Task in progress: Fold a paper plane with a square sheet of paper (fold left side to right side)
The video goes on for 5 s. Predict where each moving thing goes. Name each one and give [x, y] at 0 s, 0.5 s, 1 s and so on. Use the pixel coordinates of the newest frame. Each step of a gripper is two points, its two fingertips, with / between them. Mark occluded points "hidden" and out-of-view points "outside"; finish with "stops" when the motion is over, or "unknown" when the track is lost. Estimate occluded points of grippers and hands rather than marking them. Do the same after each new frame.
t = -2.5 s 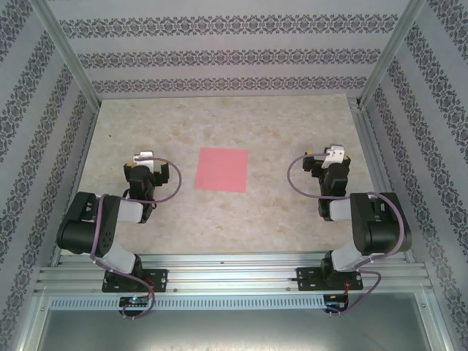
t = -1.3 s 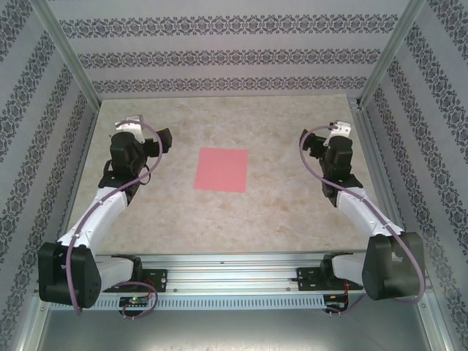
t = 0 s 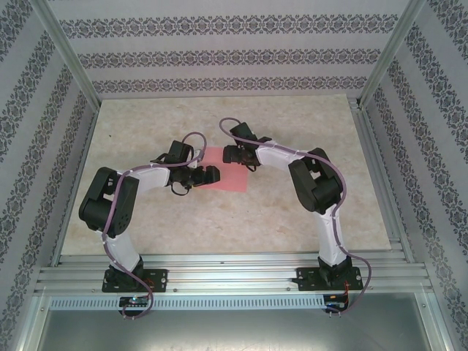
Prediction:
pink square paper sheet: [222, 170] [219, 167] [217, 167] [217, 167] [223, 154] [229, 149] [234, 147] [240, 145] [252, 149] [245, 155] [233, 159]
robot's left gripper: [203, 184]/[219, 179] [203, 183]/[219, 179] [206, 182]/[219, 177] [211, 181]/[215, 179] [216, 168]/[220, 167] [222, 162]/[225, 161] [226, 161]/[229, 159] [222, 162]/[229, 158] [181, 141]/[199, 143] [186, 138]/[200, 159] [209, 152]/[212, 168]
robot's right gripper: [227, 158]/[247, 160] [221, 162]/[240, 165] [221, 164]/[238, 168] [239, 167]/[255, 173] [245, 162]/[252, 172] [248, 150]/[248, 160] [246, 150]/[245, 155] [250, 146]/[250, 146] [257, 139]/[257, 139] [260, 160]/[260, 160] [263, 158]/[263, 158]

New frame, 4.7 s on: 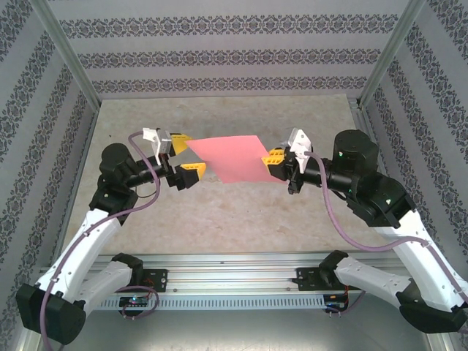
pink square paper sheet: [237, 159] [232, 160] [233, 172] [235, 190] [236, 192] [238, 193] [238, 193] [239, 192] [239, 192] [237, 190] [235, 188]
robot's left gripper: [195, 143]/[205, 165] [213, 161]/[213, 162] [218, 166]/[218, 167] [217, 192]/[218, 192] [218, 188]/[224, 186] [227, 186]/[235, 182] [228, 185]/[236, 181] [227, 185]/[236, 181] [227, 185]/[236, 181] [225, 180]/[235, 176] [206, 174]/[218, 168]
robot's right gripper: [262, 161]/[262, 161] [261, 159]/[261, 159] [263, 166]/[278, 155] [254, 186]/[265, 186] [249, 193]/[254, 195] [246, 193]/[251, 194] [248, 187]/[255, 190] [240, 178]/[247, 183] [237, 183]/[240, 186] [235, 180]/[235, 180] [235, 177]/[235, 177]

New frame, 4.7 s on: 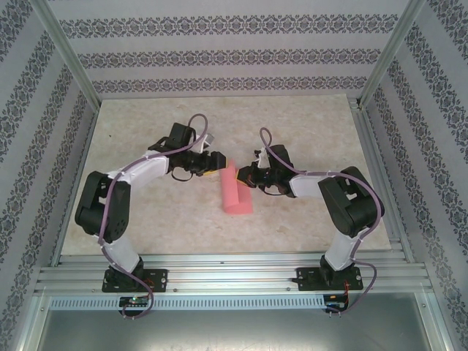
robot's left gripper: [217, 171]/[228, 167] [208, 181]/[220, 175] [219, 192]/[230, 187] [225, 191]/[233, 189] stops
robot's right gripper: [235, 178]/[235, 178] [236, 178]/[236, 178] [244, 184]/[244, 184] [245, 185]/[246, 186] [257, 178]/[261, 181] [259, 183]/[264, 185] [258, 184]/[262, 186] [257, 185]/[261, 187] [255, 187]/[259, 189] [249, 190]/[250, 191] [244, 190]/[245, 191]

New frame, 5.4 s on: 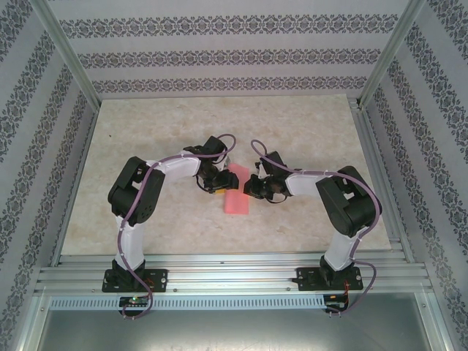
robot's left gripper: [224, 193]/[236, 190] [219, 186]/[232, 185] [233, 185]/[237, 184] [228, 190]/[232, 189] [225, 191]/[228, 191] [225, 192]/[228, 192] [225, 192]/[228, 192] [225, 192]/[230, 193] [225, 197]/[230, 198] [226, 201]/[230, 202] [232, 210]/[236, 212]
robot's right gripper: [244, 193]/[245, 193] [244, 193]/[245, 193] [244, 193]/[245, 193] [244, 193]/[246, 193] [244, 192]/[246, 193] [243, 183]/[244, 183] [233, 171]/[234, 172] [233, 174]/[234, 174] stops

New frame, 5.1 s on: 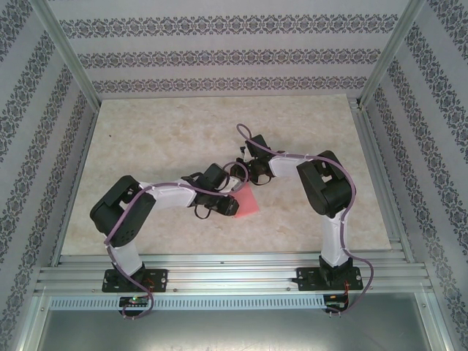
robot's left gripper: [232, 210]/[236, 212] [236, 223]/[240, 225] [218, 195]/[222, 195] [231, 203]/[234, 202] [233, 201]/[236, 201] [233, 201]/[236, 201] [233, 201]/[236, 201] [233, 198]/[238, 197] [230, 189]/[235, 189] [228, 188]/[233, 187] [229, 183]/[234, 182]
robot's right gripper: [231, 177]/[232, 177] [231, 176]/[231, 176] [231, 176]/[231, 176] [231, 176]/[231, 176] [232, 174]/[235, 175] [249, 195]/[251, 196] [244, 208]/[245, 208] stops

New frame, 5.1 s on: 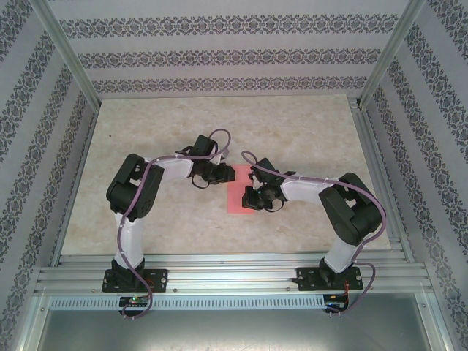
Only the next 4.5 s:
robot's left gripper: [229, 180]/[234, 179] [228, 167]/[234, 166] [221, 168]/[225, 167] [233, 180]/[236, 180] [233, 177]/[236, 177] [234, 172]/[238, 171] [226, 158]/[231, 157] [214, 159]/[219, 158] [232, 190]/[237, 189] [230, 192]/[236, 191]
robot's right gripper: [245, 207]/[245, 207] [244, 207]/[245, 207] [244, 207]/[245, 207] [244, 207]/[245, 207] [245, 207]/[245, 207] [245, 203]/[246, 203] [245, 202]/[246, 202] [248, 190]/[255, 191] [250, 173]/[260, 176] [246, 167]/[257, 170]

